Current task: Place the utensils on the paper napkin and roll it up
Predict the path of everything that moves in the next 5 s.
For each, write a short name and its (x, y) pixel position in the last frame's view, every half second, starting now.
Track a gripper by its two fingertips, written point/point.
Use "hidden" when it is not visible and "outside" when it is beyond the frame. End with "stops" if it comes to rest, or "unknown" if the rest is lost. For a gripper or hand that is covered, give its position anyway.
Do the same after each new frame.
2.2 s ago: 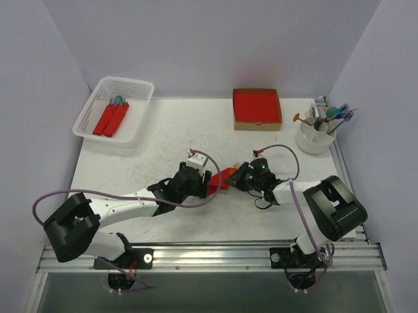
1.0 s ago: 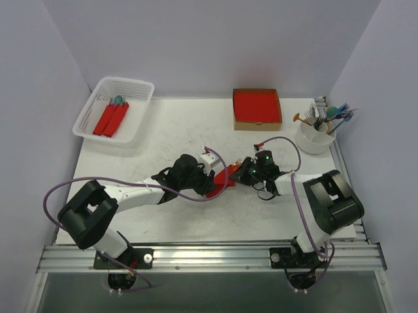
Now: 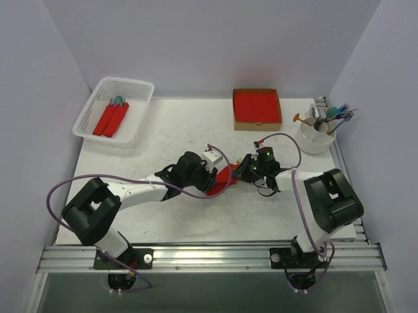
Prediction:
red paper napkin: (222, 180) (222, 180) (225, 181) (228, 182) (230, 183) (229, 182) (231, 186) (233, 188) stops
silver fork: (223, 176) (223, 176) (225, 177) (226, 178) (227, 178) (227, 178) (230, 182) (232, 184) stops
orange spoon: (223, 179) (223, 179) (225, 180) (227, 181) (229, 182) (228, 181) (230, 185) (232, 187) stops
robot's left gripper: (211, 178)/(216, 182) (213, 184)/(214, 184) (220, 191)/(220, 192) (222, 193)/(222, 193) (222, 193)/(222, 193) (217, 185)/(225, 193) (220, 156)/(230, 163) (234, 162)/(243, 172) (235, 168)/(245, 180) (237, 168)/(248, 181) (238, 171)/(246, 181)
robot's right gripper: (231, 174)/(232, 175) (231, 174)/(232, 175) (230, 174)/(232, 175) (230, 170)/(236, 174) (234, 177)/(236, 178) (235, 178)/(236, 179) (237, 185)/(238, 186) (239, 189)/(240, 190) stops

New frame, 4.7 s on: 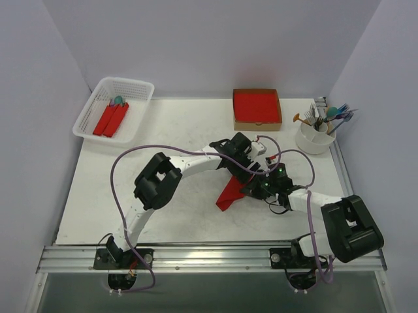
red paper napkin: (234, 190) (235, 190) (237, 192) (239, 193) (240, 192) (242, 191) (242, 190) stops
robot's left gripper: (237, 170)/(247, 182) (239, 171)/(246, 181) (239, 171)/(246, 181) (240, 171)/(246, 181) (240, 171)/(246, 181) (237, 168)/(244, 178) (234, 166)/(243, 176) (227, 161)/(236, 170) (240, 186)/(242, 188) (245, 196)/(245, 197) (240, 213)/(240, 213)
robot's right gripper: (240, 190)/(242, 191) (241, 191)/(243, 192) (244, 193)/(246, 193) (249, 189)/(250, 190) (250, 191)/(251, 192) (249, 189)/(251, 190) stops

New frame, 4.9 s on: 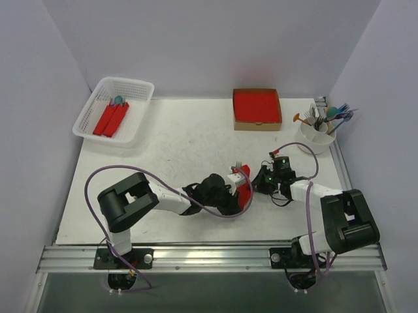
robot's left gripper: (241, 211)/(241, 211) (240, 214)/(240, 214) (247, 199)/(247, 200) (242, 205)/(242, 205) (240, 208)/(240, 208) (240, 210)/(240, 211) (233, 208)/(238, 212) (229, 185)/(236, 189) (230, 177)/(240, 183) (231, 177)/(241, 182) (234, 178)/(243, 183)

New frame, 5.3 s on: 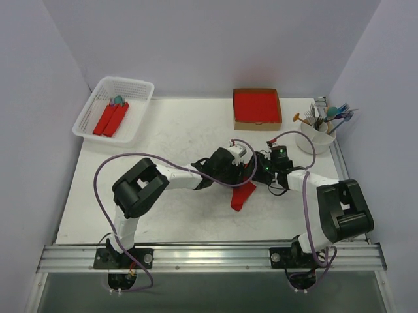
robot's left gripper: (234, 178)/(243, 183) (235, 178)/(243, 183) (235, 178)/(244, 184) (235, 178)/(244, 183) (222, 168)/(234, 174) (220, 180)/(231, 185) (227, 184)/(238, 189) (232, 183)/(241, 188) (234, 184)/(242, 189) (233, 183)/(242, 189) (231, 182)/(241, 188)
robot's right gripper: (242, 174)/(254, 179) (241, 173)/(251, 176) (240, 173)/(246, 175) (240, 173)/(242, 174) (240, 173)/(242, 174) (239, 173)/(242, 174) (239, 173)/(242, 175) (239, 175)/(242, 176) (236, 175)/(245, 178) (237, 176)/(246, 179) (237, 177)/(240, 178)

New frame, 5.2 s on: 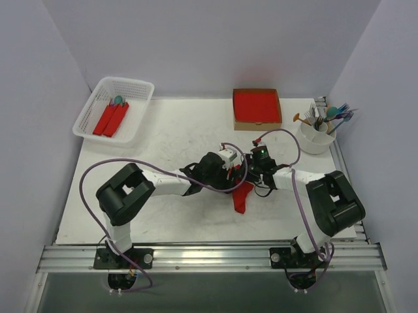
red paper napkin: (241, 189) (241, 191) (244, 192) (244, 187) (243, 174) (241, 162) (239, 160) stops
silver fork: (236, 186) (236, 188) (238, 191) (238, 185) (237, 171) (235, 159) (232, 156) stops
orange spoon: (238, 189) (238, 191) (240, 193) (240, 188) (239, 175) (237, 163) (234, 160) stops
robot's left gripper: (224, 180)/(236, 187) (209, 170)/(222, 176) (204, 181)/(217, 186) (208, 180)/(221, 184) (214, 172)/(226, 176) (222, 152)/(233, 157) (225, 153)/(236, 158) (230, 149)/(239, 154) (232, 150)/(240, 154) (235, 149)/(241, 153) (237, 150)/(239, 151)
robot's right gripper: (236, 177)/(239, 177) (236, 177)/(238, 178) (239, 180)/(242, 181) (240, 177)/(242, 178) (238, 160)/(241, 161) (236, 146)/(239, 146) (235, 143)/(237, 144) stops

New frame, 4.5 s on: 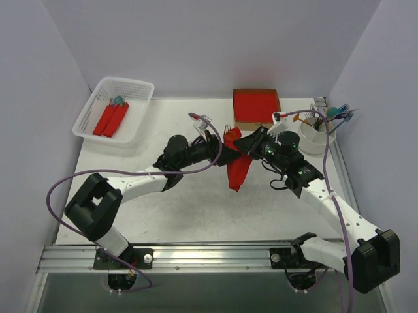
robot's left gripper: (235, 149)/(241, 153) (237, 150)/(239, 151) (238, 151)/(239, 151) (237, 151)/(237, 151) (237, 154)/(237, 154) stops
robot's right gripper: (234, 142)/(236, 143) (234, 141)/(236, 142) (233, 140)/(238, 142) (234, 140)/(247, 142) (227, 144)/(236, 142) (226, 144)/(230, 142) (226, 144)/(228, 143) (227, 145)/(229, 145) (226, 145)/(228, 145) (225, 145)/(227, 145) (224, 144)/(233, 144)

